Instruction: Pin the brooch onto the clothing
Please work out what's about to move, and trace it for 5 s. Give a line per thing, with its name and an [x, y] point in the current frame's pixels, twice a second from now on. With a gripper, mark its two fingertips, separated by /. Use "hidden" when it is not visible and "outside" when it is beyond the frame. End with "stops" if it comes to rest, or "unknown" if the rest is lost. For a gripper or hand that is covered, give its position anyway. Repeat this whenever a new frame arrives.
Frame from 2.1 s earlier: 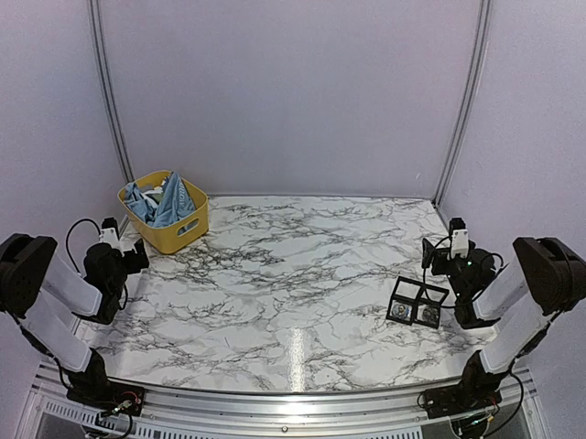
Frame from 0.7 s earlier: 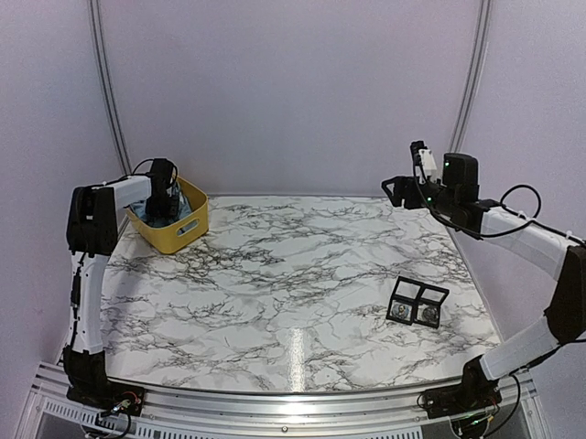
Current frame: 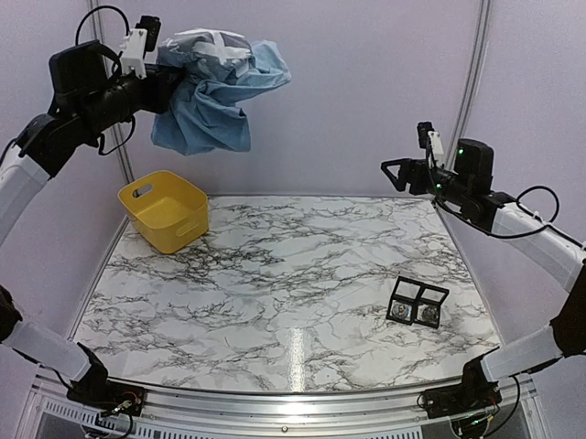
light blue printed T-shirt: [216, 91] [252, 222] [263, 277] [262, 274] [282, 266] [305, 256] [308, 236] [278, 166] [280, 179] [294, 185] [303, 248]
robot's left gripper: [185, 76]/[186, 76] [241, 257]/[262, 269] [195, 248]/[228, 256] [155, 253]/[188, 249] [170, 254]/[199, 251] [215, 260]/[242, 261] [243, 254]/[243, 254] [151, 130]/[151, 130] [205, 164]/[205, 164] [208, 151]/[211, 152] [210, 200]/[240, 205]
robot's right gripper: [381, 166]/[402, 166] [365, 190]/[385, 189] [283, 284]/[299, 269] [231, 329]/[237, 317] [305, 305]/[305, 305] [354, 198]/[355, 198] [367, 152]/[367, 152] [433, 80]/[434, 80] [379, 113]/[380, 113] [407, 102]/[407, 102] [383, 189]/[383, 189]

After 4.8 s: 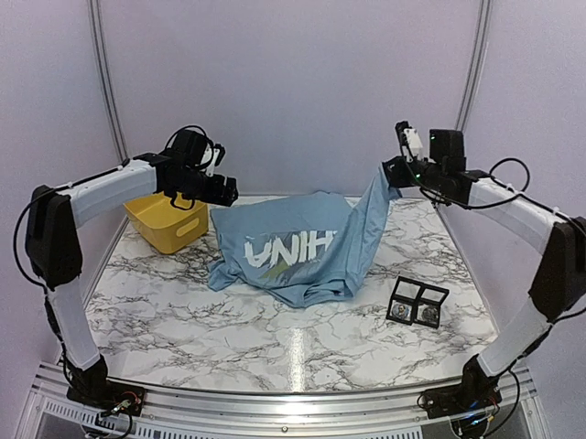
light blue printed T-shirt: [302, 247] [305, 248] [307, 249] [300, 247] [278, 245] [272, 252] [269, 255] [269, 255] [270, 258] [273, 278] [274, 301]
robot's left gripper: [206, 192]/[236, 196] [246, 265]/[263, 276] [211, 273]/[231, 285] [197, 247]/[197, 247] [160, 259]/[160, 259] [170, 228]/[188, 232] [202, 241]/[219, 251] [228, 285]/[244, 301] [232, 289]/[232, 289] [218, 312]/[218, 312] [192, 369]/[207, 381]
robot's right gripper: [384, 167]/[385, 167] [394, 192]/[394, 192] [394, 196]/[395, 196] [400, 177]/[401, 177] [379, 211]/[379, 211] [369, 207]/[378, 206] [334, 231]/[346, 224] [314, 296]/[325, 286] [320, 290]/[320, 289] [327, 328]/[328, 327] [331, 378]/[337, 370]

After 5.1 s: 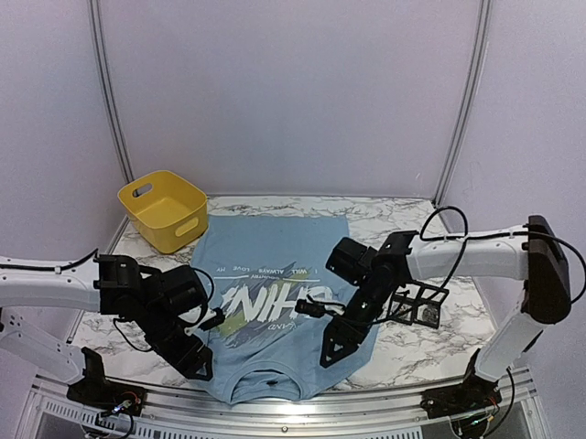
light blue printed T-shirt: [275, 306] [275, 306] [275, 306] [275, 306] [276, 306] [278, 301] [278, 297] stops
robot's left gripper: [188, 361]/[210, 377] [158, 307]/[171, 305] [151, 315]/[159, 311] [149, 302]/[154, 299] [178, 301]/[182, 299] [154, 321]/[157, 319] [138, 316]/[143, 313] [207, 243]/[214, 242] [230, 240]/[236, 240] [225, 240]/[231, 240] [223, 240]/[229, 240]
robot's right gripper: [324, 363]/[331, 355] [360, 290]/[361, 290] [370, 297]/[370, 297] [370, 290]/[370, 290] [338, 237]/[338, 237] [351, 230]/[351, 230] [351, 219]/[351, 219] [362, 211]/[362, 211] [367, 287]/[367, 287] [379, 302]/[379, 302] [389, 303]/[389, 303]

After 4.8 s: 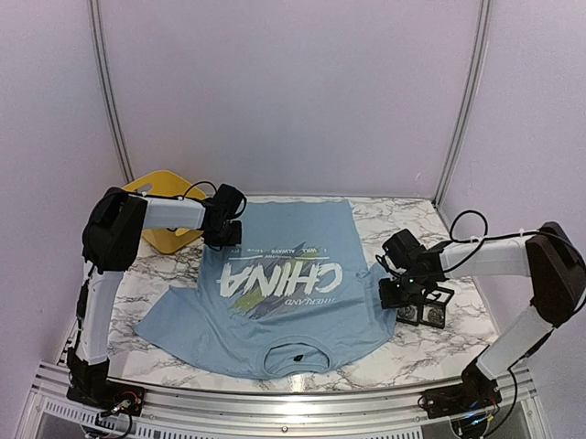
round portrait brooch with silver back: [407, 313] [412, 317] [415, 319] stops
robot's left gripper: [224, 240]/[229, 240] [220, 239]/[226, 239] [218, 237]/[226, 238] [186, 257]/[196, 256] [159, 310]/[167, 308] [140, 307]/[150, 303] [158, 295]/[167, 294] [154, 327]/[164, 325] [134, 325]/[145, 322] [190, 328]/[197, 332] [191, 344]/[199, 349]
robot's right gripper: [388, 302]/[388, 302] [393, 311]/[393, 311] [389, 300]/[390, 300] [352, 253]/[352, 253] [350, 253]/[350, 253] [352, 236]/[352, 236] [338, 274]/[338, 274] [339, 355]/[339, 355] [354, 367]/[354, 367] [321, 348]/[321, 348] [339, 365]/[339, 365]

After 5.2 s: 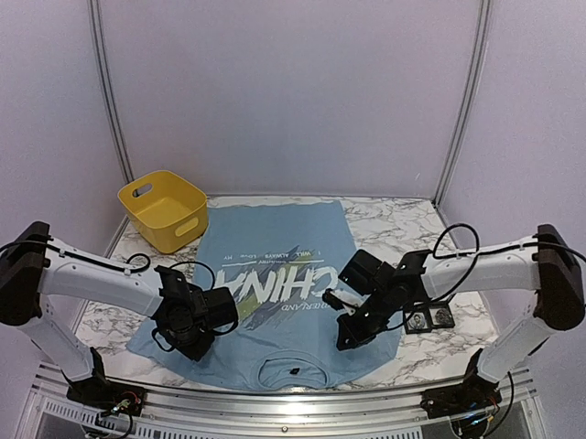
round portrait brooch with silver back: [417, 321] [417, 321] [417, 321] [417, 321] [417, 321] [417, 321] [406, 301] [360, 243] [299, 185] [293, 179] [291, 178]
robot's left gripper: [185, 344]/[194, 351] [205, 284]/[232, 299] [202, 278]/[229, 293] [201, 279]/[228, 295] [201, 278]/[228, 294] [200, 277]/[227, 293] [204, 272]/[231, 288] [228, 238]/[253, 247] [273, 203]/[300, 215] [279, 186]/[293, 191] [280, 184]/[292, 189]
robot's right gripper: [339, 346]/[341, 346] [388, 310]/[407, 309] [406, 313]/[431, 316] [403, 316]/[423, 319] [404, 316]/[417, 317] [406, 316]/[418, 317] [403, 304]/[415, 305] [357, 247]/[369, 249] [291, 177]/[302, 179] [286, 174]/[298, 176] [283, 172]/[295, 174]

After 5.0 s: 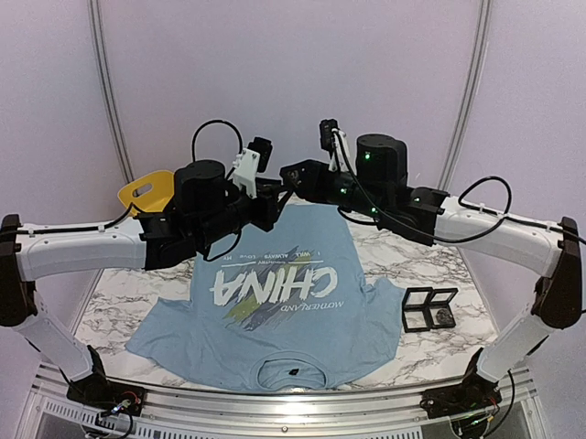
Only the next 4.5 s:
round portrait brooch with silver back: [291, 177] [283, 181] [277, 196] [285, 216] [287, 218] [288, 215] [286, 214] [294, 208] [294, 206] [286, 209]
robot's left gripper: [280, 184]/[292, 189] [285, 184]/[285, 184] [263, 205]/[263, 205] [285, 221]/[285, 221] [283, 218]/[283, 218] [283, 216]/[283, 216] [281, 215]/[282, 219] [257, 189]/[276, 225] [265, 187]/[276, 218] [277, 215]/[278, 218]
robot's right gripper: [283, 172]/[294, 174] [278, 173]/[289, 174] [309, 151]/[326, 155] [301, 185]/[311, 189] [299, 217]/[306, 219] [292, 223]/[294, 224] [292, 222]/[292, 222] [301, 221]/[301, 221] [300, 216]/[300, 216] [294, 218]/[294, 218]

